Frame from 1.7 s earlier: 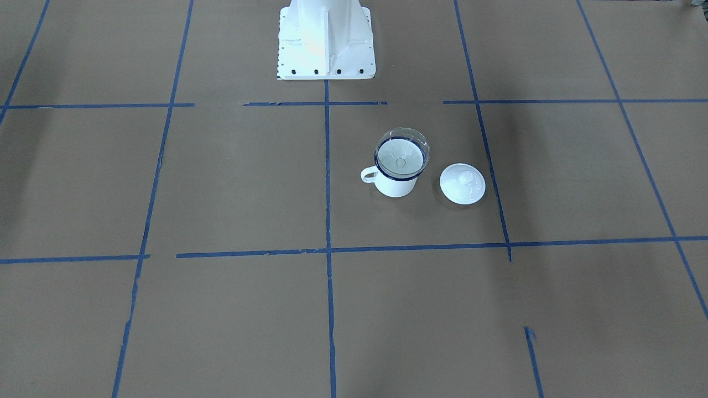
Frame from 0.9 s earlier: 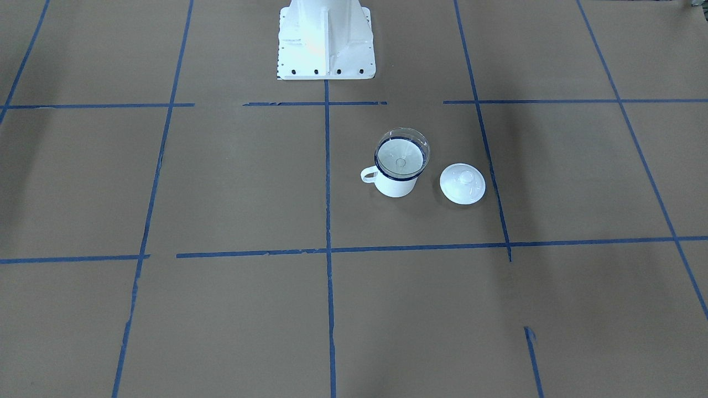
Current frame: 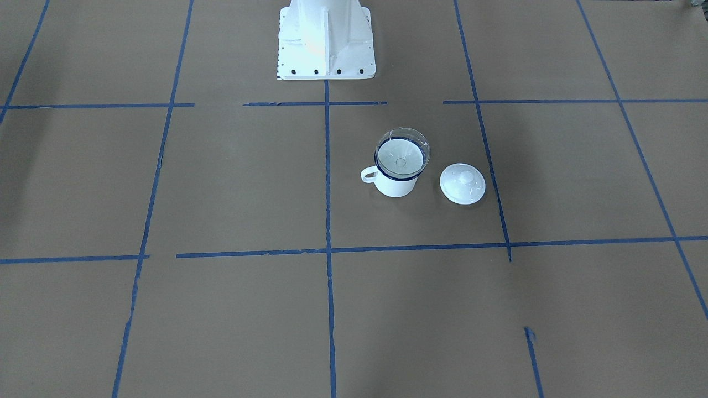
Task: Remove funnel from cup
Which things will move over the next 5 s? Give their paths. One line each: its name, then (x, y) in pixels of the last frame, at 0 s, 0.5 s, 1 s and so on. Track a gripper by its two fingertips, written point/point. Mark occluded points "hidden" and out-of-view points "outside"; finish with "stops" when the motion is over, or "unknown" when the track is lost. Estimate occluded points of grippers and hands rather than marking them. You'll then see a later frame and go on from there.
robot's left gripper: outside (655, 173)/(598, 166) (542, 173)/(491, 164) (463, 162)/(419, 157) (448, 159)/(411, 156) (440, 161)/(416, 159) (435, 162)/(415, 160) (433, 164)/(417, 162) (427, 163)/(421, 162) (424, 160)/(422, 160) (422, 154)/(420, 154)

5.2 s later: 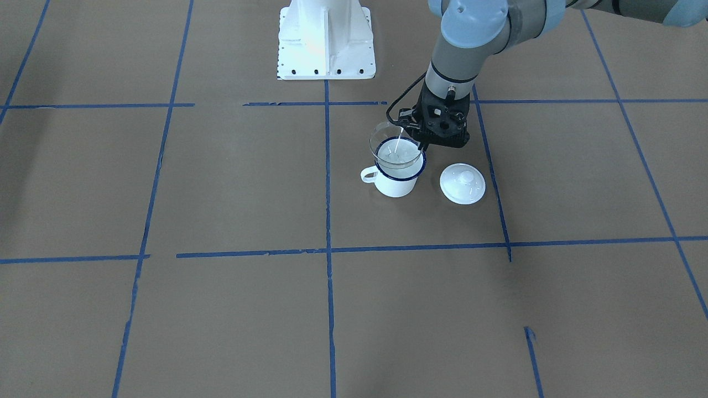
clear plastic funnel: (398, 147) (419, 130) (439, 122) (457, 173) (478, 230) (491, 271) (487, 275) stops
robot's left gripper: (424, 150)/(422, 150) (441, 131)/(439, 131) (470, 121)/(467, 121) (487, 167)/(485, 167) (525, 234)/(522, 233) (530, 276)/(527, 275) (521, 275)/(518, 275) (518, 273)/(516, 273) (520, 273)/(515, 273) (537, 267)/(495, 266) (540, 256)/(491, 250)

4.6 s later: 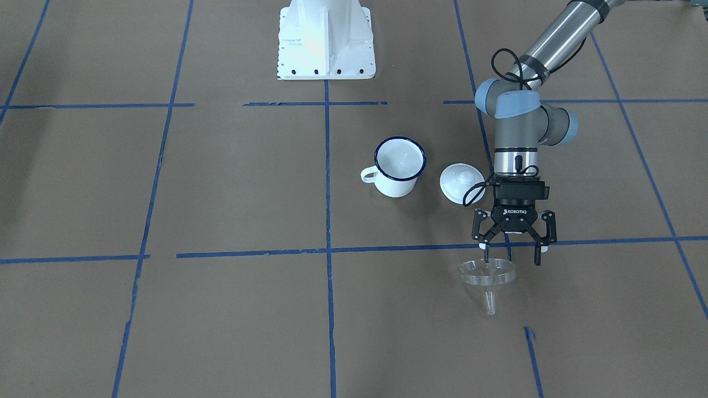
clear plastic funnel: (488, 277) (490, 277) (492, 277) (495, 278) (502, 280) (508, 282) stops
robot's left gripper: (538, 266)/(492, 264) (544, 250)/(496, 242) (552, 223)/(506, 212) (526, 197)/(485, 192) (504, 197)/(465, 198) (494, 192)/(458, 194) (482, 185)/(449, 187) (479, 182)/(452, 184) (478, 181)/(455, 182) stops

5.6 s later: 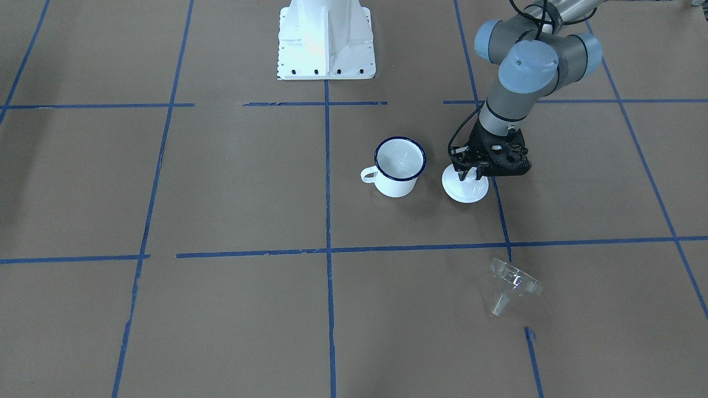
white round lid: (466, 182) (474, 170) (451, 161) (427, 152) (404, 144) (403, 151) (403, 158) stops
robot's left gripper: (476, 180)/(462, 181) (490, 165)/(475, 166) (491, 137)/(475, 139) (434, 123)/(419, 125) (415, 141)/(399, 144) (414, 151)/(399, 154) stops

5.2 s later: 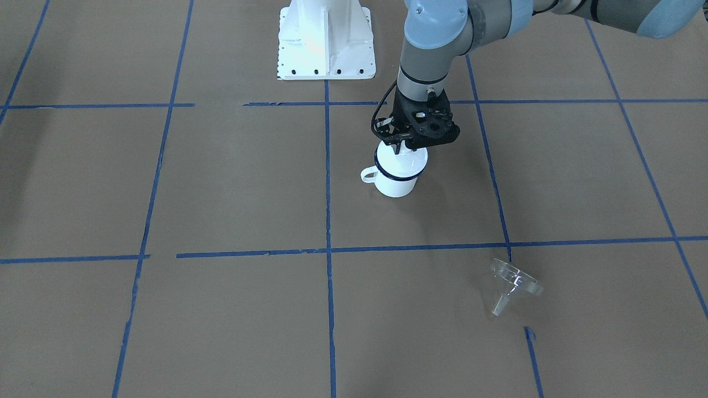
robot's left gripper: (412, 152)/(398, 155) (411, 151)/(396, 154) (408, 151)/(393, 154) (408, 151)/(394, 154) (418, 148)/(385, 153) (420, 140)/(380, 145) (459, 139)/(413, 138) (581, 165)/(528, 160) outside/(681, 170) outside outside

